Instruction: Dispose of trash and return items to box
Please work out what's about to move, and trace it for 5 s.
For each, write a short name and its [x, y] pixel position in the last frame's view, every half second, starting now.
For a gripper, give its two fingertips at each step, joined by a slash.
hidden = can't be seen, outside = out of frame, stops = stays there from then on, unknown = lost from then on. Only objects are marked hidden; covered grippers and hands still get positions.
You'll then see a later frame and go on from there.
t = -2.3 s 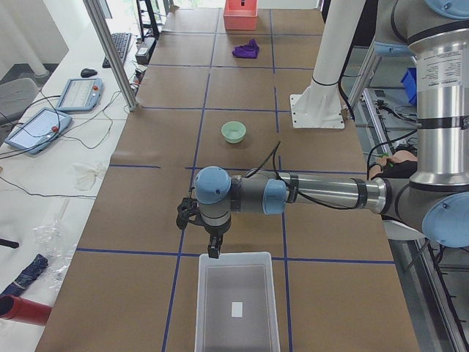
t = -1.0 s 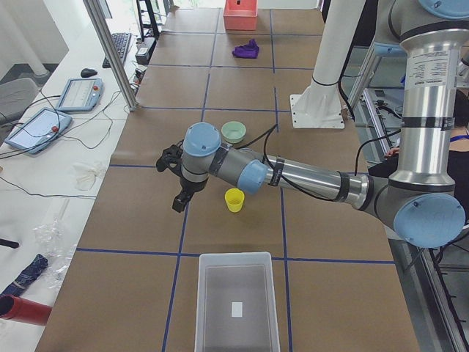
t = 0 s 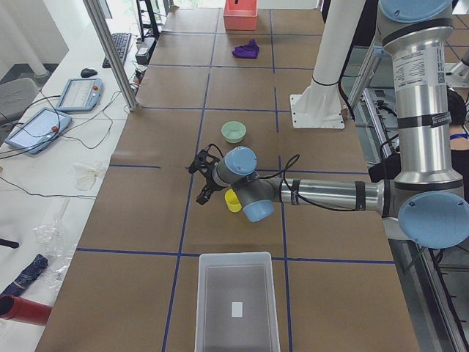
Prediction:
yellow cup: [234, 200] [234, 200] [235, 200] [237, 196] [240, 192] [238, 207] [238, 245] [243, 276] [248, 276] [253, 277] [256, 277]
robot's left gripper: [198, 198]/[211, 179] [219, 209]/[225, 193] [225, 211]/[230, 198] [229, 204]/[229, 203] [237, 195]/[237, 195] [231, 210]/[232, 210] [228, 262]/[229, 262] [238, 287]/[239, 286] [246, 278]/[246, 277] [250, 273]/[250, 273] [244, 278]/[255, 266]

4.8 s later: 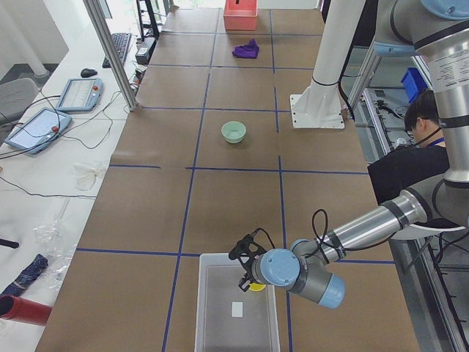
purple cloth: [246, 50] [246, 50] [246, 50] [246, 50] [246, 50] [246, 50] [246, 50] [245, 35] [245, 20] [245, 5] [244, 8]
robot's left gripper: [247, 275]/[253, 269] [236, 271]/[249, 257] [208, 250]/[227, 232] [199, 233]/[219, 216] [197, 229]/[218, 212] [197, 228]/[217, 211] [197, 227]/[217, 210] [197, 226]/[217, 210] [196, 224]/[217, 208] stops
robot's right gripper: [238, 7]/[235, 2] [236, 5]/outside [235, 12]/[233, 8] [246, 33]/[244, 27] [251, 50]/[250, 43] [253, 50]/[252, 48] [252, 45]/[252, 45] [243, 15]/[242, 14] outside outside outside

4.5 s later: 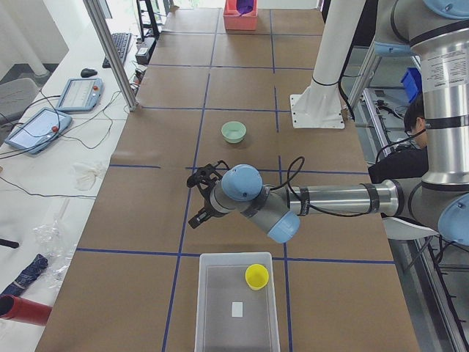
pale green bowl: [233, 132] [233, 132] [233, 132] [233, 132] [233, 132] [233, 132] [234, 131] [234, 130] [229, 139] [210, 168] [192, 196]
robot's left gripper: [196, 222]/[217, 206] [196, 221]/[217, 205] [196, 204]/[213, 186] [199, 158]/[210, 139] [222, 139]/[225, 122] [237, 144]/[235, 131] [241, 145]/[239, 136] [238, 140]/[238, 139] [233, 130]/[233, 129] [201, 128]/[201, 128] [177, 191]/[178, 191]
robot's right gripper: outside outside outside outside stops

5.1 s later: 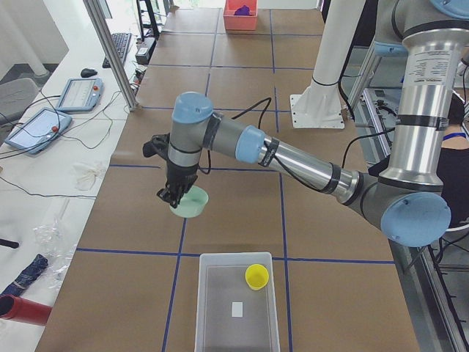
pale green bowl: [189, 201] [210, 277] [217, 297] [222, 311] [227, 325] stops
robot's left gripper: [175, 206]/[175, 205] [195, 288]/[196, 287] [226, 315]/[227, 314] [228, 315]/[233, 307] [209, 296]/[226, 273] [194, 244]/[209, 221] [213, 247]/[222, 221] [217, 249]/[226, 224] [219, 252]/[226, 226] stops
robot's right gripper: [235, 0]/outside [235, 0]/outside outside [235, 0]/outside outside [236, 2]/outside [240, 6]/outside [242, 8]/[240, 3] stops

